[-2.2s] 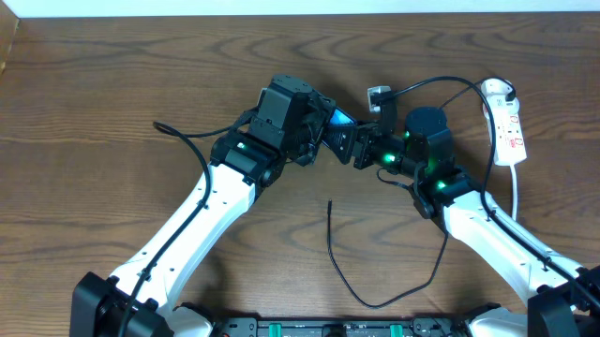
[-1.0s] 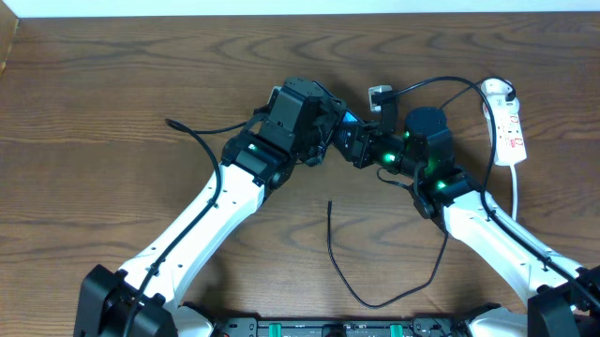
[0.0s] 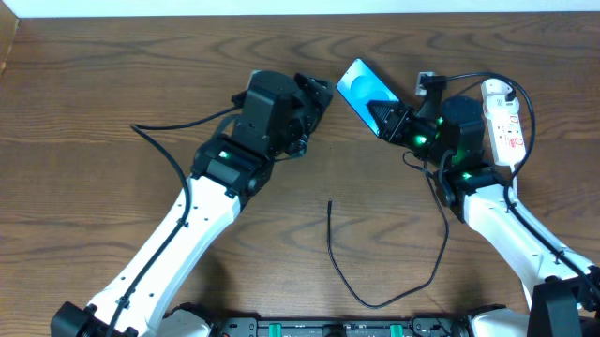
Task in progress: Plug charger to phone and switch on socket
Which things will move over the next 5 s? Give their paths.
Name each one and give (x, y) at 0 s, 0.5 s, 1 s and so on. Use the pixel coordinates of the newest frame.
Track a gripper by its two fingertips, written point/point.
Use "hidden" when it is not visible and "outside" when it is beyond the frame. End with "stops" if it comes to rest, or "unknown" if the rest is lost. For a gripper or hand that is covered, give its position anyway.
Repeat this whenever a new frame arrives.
blue-screen smartphone: (369, 97) (353, 93) (342, 103) (333, 109) (331, 109) (331, 108) (330, 107) (324, 105) (301, 100) (231, 105) (231, 118)
robot's left gripper: (311, 121)/(330, 84) (302, 112)/(319, 74) (310, 105)/(325, 71) (313, 98)/(323, 75) (315, 92)/(319, 83) (311, 92)/(317, 79) (311, 82)/(312, 80) (310, 85)/(311, 83) (274, 72)/(274, 70) (222, 70)/(223, 69) (230, 83)/(230, 82)
robot's right gripper: (370, 104)/(371, 104) (356, 99)/(356, 99) (344, 107)/(344, 107) (331, 116)/(331, 116) (332, 113)/(332, 113) (331, 113)/(331, 114) (332, 111)/(332, 111) (335, 98)/(328, 127) (336, 93)/(327, 132) (341, 102)/(345, 122) (338, 121)/(368, 139)

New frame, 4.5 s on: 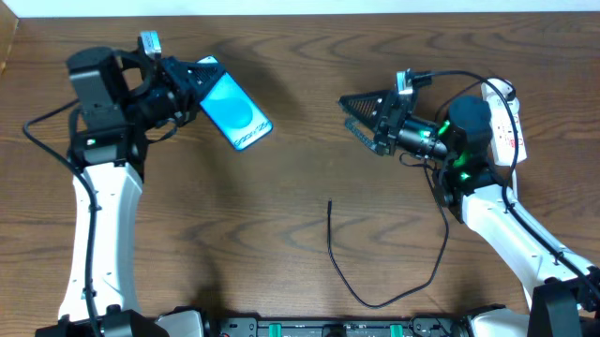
blue-screen smartphone: (231, 104) (231, 117) (231, 129) (231, 130) (231, 131) (231, 131) (231, 131) (231, 131) (231, 130) (230, 126) (226, 107)
black charger cable: (445, 237) (445, 237) (445, 237) (445, 237) (445, 237) (445, 237) (445, 237) (445, 237) (445, 237) (444, 232) (442, 224)
robot's left gripper: (222, 69)/(223, 68) (229, 81)/(229, 80) (233, 94)/(233, 93) (233, 95)/(234, 95) (234, 96)/(234, 95) (234, 96)/(234, 96) (234, 96)/(234, 95) (234, 95)/(234, 95) (234, 95)/(234, 95) (233, 93)/(233, 92) (225, 64)/(226, 64)
robot's right gripper: (342, 101)/(344, 121) (338, 116)/(367, 136) (317, 181)/(359, 188) (306, 195)/(348, 200) (308, 212)/(349, 221) (315, 205)/(355, 214) (318, 208)/(348, 215) (324, 216)/(335, 218) (326, 216)/(329, 217) (337, 195)/(337, 195) (333, 143)/(333, 143)

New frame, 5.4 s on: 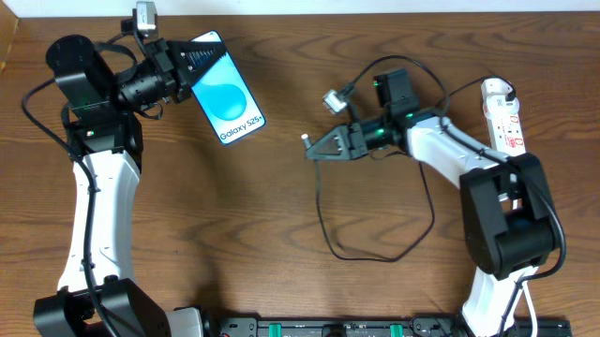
blue-screen smartphone: (224, 88) (207, 87) (203, 87) (203, 87) (217, 88) stops
black charger cable: (432, 217) (407, 198) (398, 193) (394, 192) (392, 189) (390, 187) stops
robot's left gripper: (223, 49)/(223, 49) (203, 49)/(203, 48) (200, 48)/(199, 47) (199, 47)/(199, 47) (214, 49)/(214, 48) stops
robot's right gripper: (306, 154)/(306, 154) (277, 141)/(277, 141) (261, 160)/(261, 160) (256, 166)/(256, 166) (255, 164)/(255, 164) (252, 159)/(252, 159) stops

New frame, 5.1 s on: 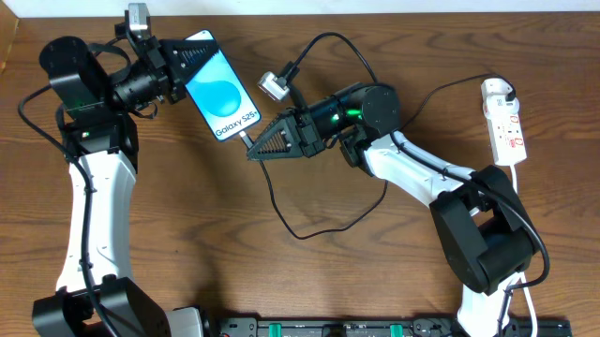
blue-screen smartphone: (218, 86) (220, 86) (221, 85) (221, 84) (219, 82) (214, 80) (207, 79) (209, 79) (213, 82) (219, 89) (219, 98)
robot's left gripper: (216, 47)/(216, 46) (217, 47)/(217, 47) (218, 49)/(218, 48) (228, 43)/(228, 42) (216, 42)/(216, 41) (196, 40)/(196, 39) (194, 40)/(194, 39) (203, 40)/(203, 39) (213, 43)/(213, 42) (223, 51)/(223, 51) (227, 58)/(228, 58)
robot's right gripper: (251, 155)/(251, 155) (251, 155)/(251, 155) (250, 154)/(250, 154) (249, 154)/(249, 154) (246, 140)/(246, 140) (244, 134)/(244, 134) (241, 139)/(241, 139) (242, 142)/(242, 142) (244, 148)/(244, 148) (244, 156)/(244, 156) (248, 146)/(242, 141)

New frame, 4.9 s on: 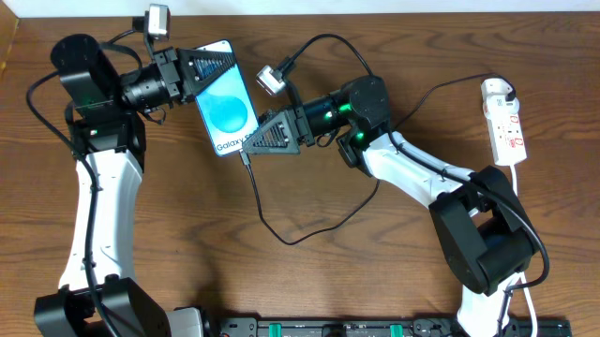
blue-screen smartphone: (223, 98) (210, 100) (231, 115) (259, 143) (291, 177) (309, 183) (314, 183) (312, 189) (316, 197) stops
black charger cable: (379, 182) (376, 181) (379, 186) (392, 198) (416, 215) (427, 220) (430, 221) stops
robot's left gripper: (232, 59)/(232, 59) (208, 58)/(208, 58) (214, 62)/(214, 62) (270, 116)/(271, 115) (304, 154)/(305, 153) (323, 155)/(324, 155) (324, 156)/(325, 156) (321, 168)/(322, 168) (325, 175)/(326, 175) stops
robot's right gripper: (247, 147)/(240, 143) (282, 112)/(279, 112) (321, 125)/(344, 139) (380, 98)/(414, 110) (388, 93)/(425, 103) (391, 92)/(430, 102) (393, 88)/(432, 97) stops

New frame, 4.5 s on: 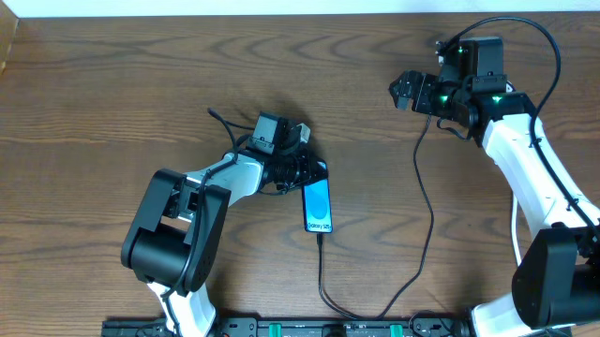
blue-screen smartphone: (316, 197) (313, 194) (310, 192) (309, 192) (306, 192) (305, 191) (307, 189) stops
robot's left gripper: (325, 176)/(326, 175) (323, 174)/(324, 174) (317, 171)/(319, 170) (313, 172)/(332, 163) (302, 174)/(328, 162) (298, 171)/(325, 160) (295, 169)/(325, 158) (283, 162)/(315, 152) (236, 153)/(270, 141) (196, 190)/(238, 182) (178, 190)/(222, 180)

